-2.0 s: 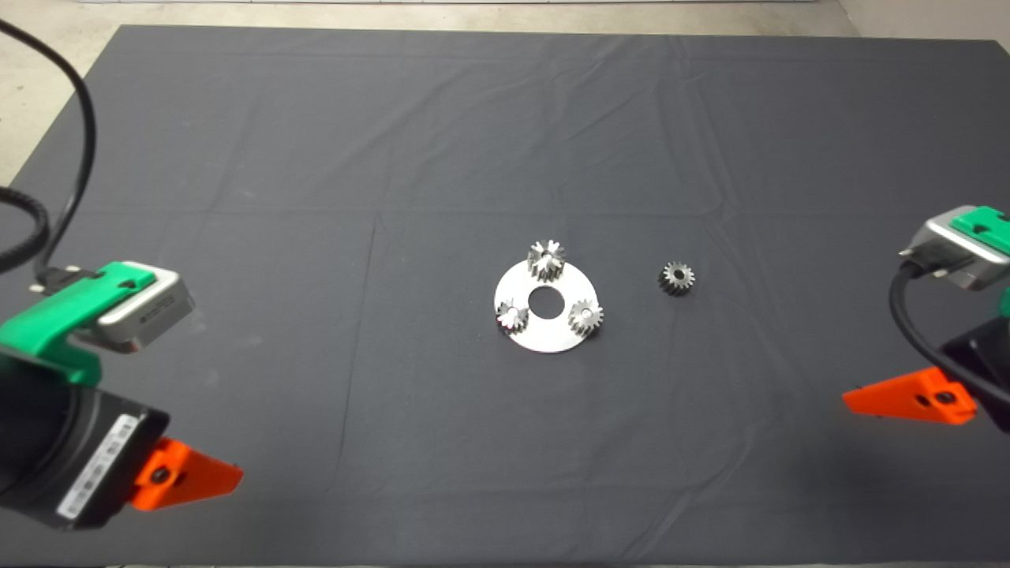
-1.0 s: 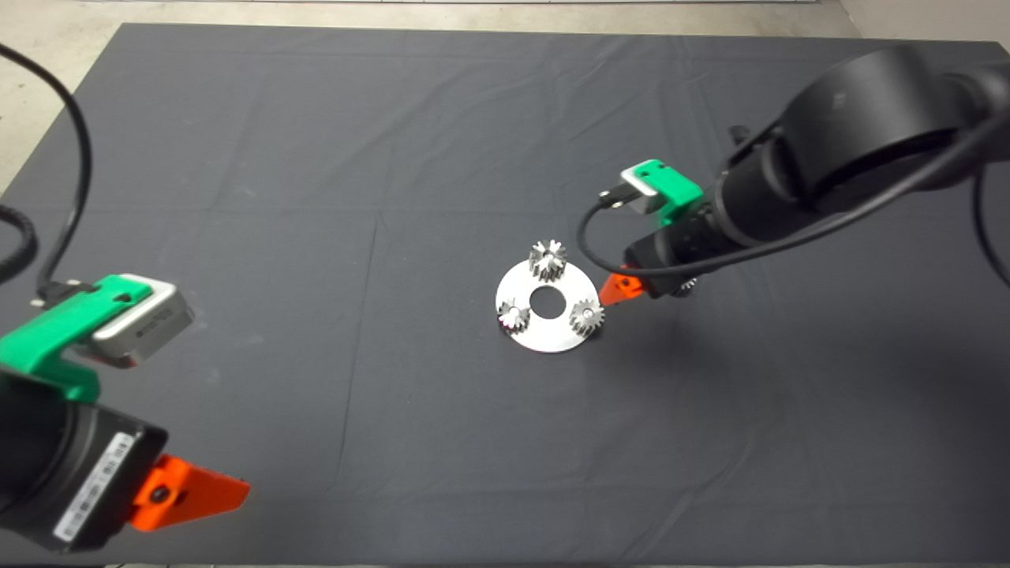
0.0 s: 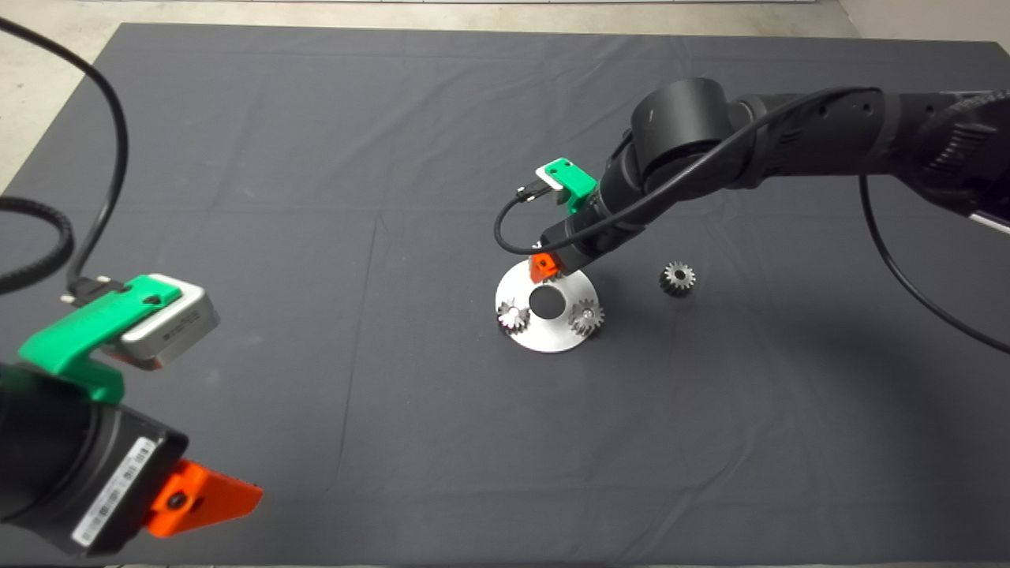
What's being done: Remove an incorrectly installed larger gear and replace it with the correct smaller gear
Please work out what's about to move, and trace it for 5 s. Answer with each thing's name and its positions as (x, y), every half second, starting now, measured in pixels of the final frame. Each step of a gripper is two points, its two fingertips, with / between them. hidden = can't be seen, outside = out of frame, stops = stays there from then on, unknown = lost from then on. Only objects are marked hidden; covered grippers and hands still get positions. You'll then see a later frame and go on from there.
robot's right gripper: (536, 277)/(591, 246) (513, 263)/(568, 234) (516, 275)/(570, 246) (518, 279)/(572, 250) (522, 281)/(576, 252) (530, 279)/(579, 253) (536, 271)/(579, 248) (539, 278)/(576, 258) (538, 273)/(572, 255) (531, 264)/(560, 249) (531, 264)/(558, 250)

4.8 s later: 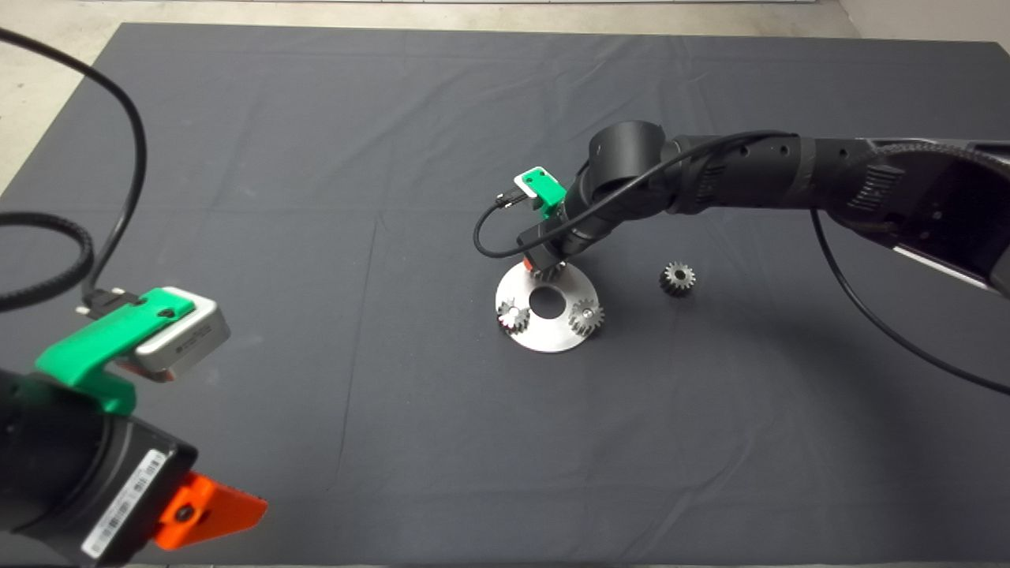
large silver gear: (546, 260) (546, 260) (546, 260) (547, 258) (549, 237) (608, 226) (674, 223) (706, 226) (714, 230) (714, 231) (713, 239)
robot's left gripper: (169, 456)/(264, 504) (169, 456)/(264, 503) (169, 460)/(264, 507) (170, 462)/(265, 509) (170, 462)/(265, 509) (170, 463)/(265, 510) (179, 472)/(272, 522) stops
robot's right gripper: (531, 263)/(558, 249) (531, 264)/(557, 250) (531, 264)/(557, 250) (532, 260)/(557, 246) (533, 238)/(559, 224) (562, 235)/(589, 222) (655, 226)/(685, 217) (684, 225)/(714, 218) (702, 227)/(733, 224) stops

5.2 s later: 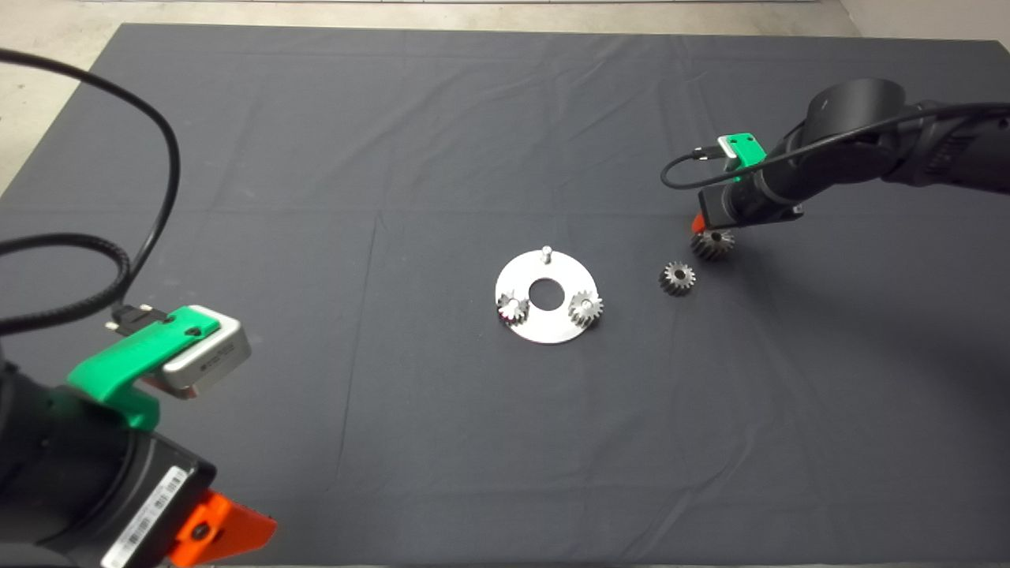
robot's right gripper: (700, 229)/(738, 225) (677, 229)/(722, 222) (666, 244)/(719, 231) (659, 257)/(718, 236) (683, 272)/(745, 244) (688, 274)/(748, 245) (657, 316)/(706, 289) (669, 295)/(719, 269) (663, 278)/(714, 255) (652, 270)/(702, 249) (654, 272)/(703, 248)

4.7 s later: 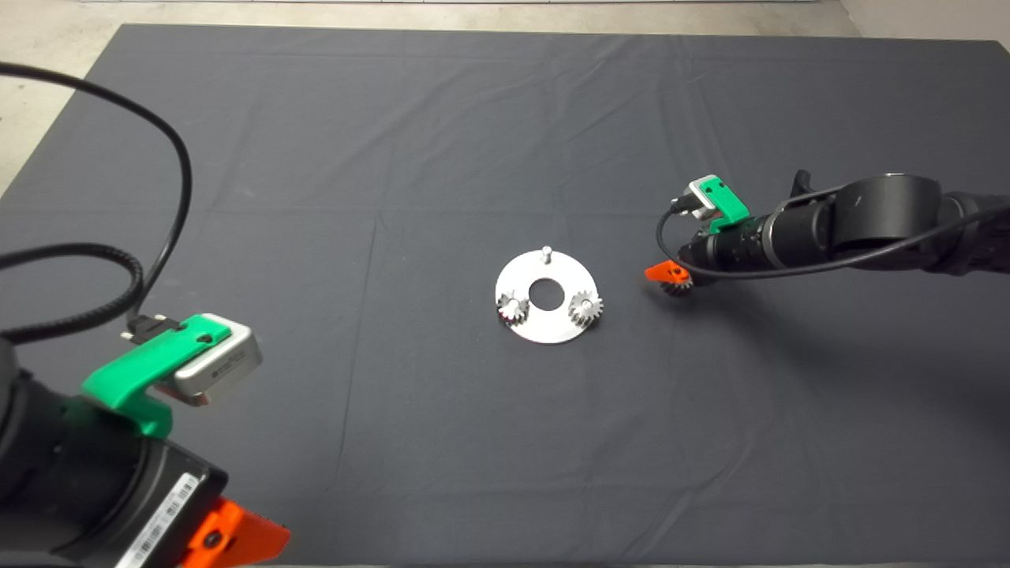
robot's right gripper: (653, 271)/(702, 249) (658, 277)/(707, 249) (645, 282)/(692, 251) (646, 284)/(693, 253) (647, 295)/(694, 265) (652, 294)/(696, 266) (650, 293)/(690, 269) (658, 293)/(693, 273) (661, 291)/(691, 274) (666, 287)/(692, 272) (667, 285)/(689, 274)

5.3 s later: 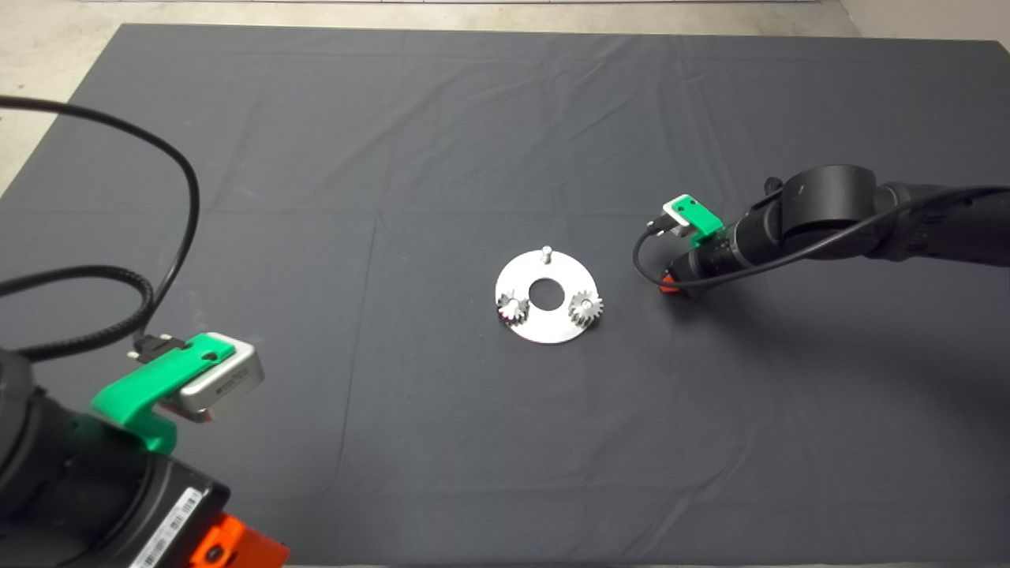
small silver gear: (677, 278) (673, 244) (623, 240) (571, 238) (541, 252) (543, 264) (545, 256) stops
robot's left gripper: (195, 504)/(285, 554) (187, 505)/(279, 551) (188, 506)/(279, 552) (188, 509)/(279, 555) (190, 516)/(281, 563) (191, 527)/outside stops
robot's right gripper: (667, 285)/(688, 274) (662, 257)/(682, 244) (594, 203)/(615, 188) (528, 212)/(550, 197) (529, 262)/(550, 249) (533, 272)/(553, 259) (535, 261)/(556, 248) stops

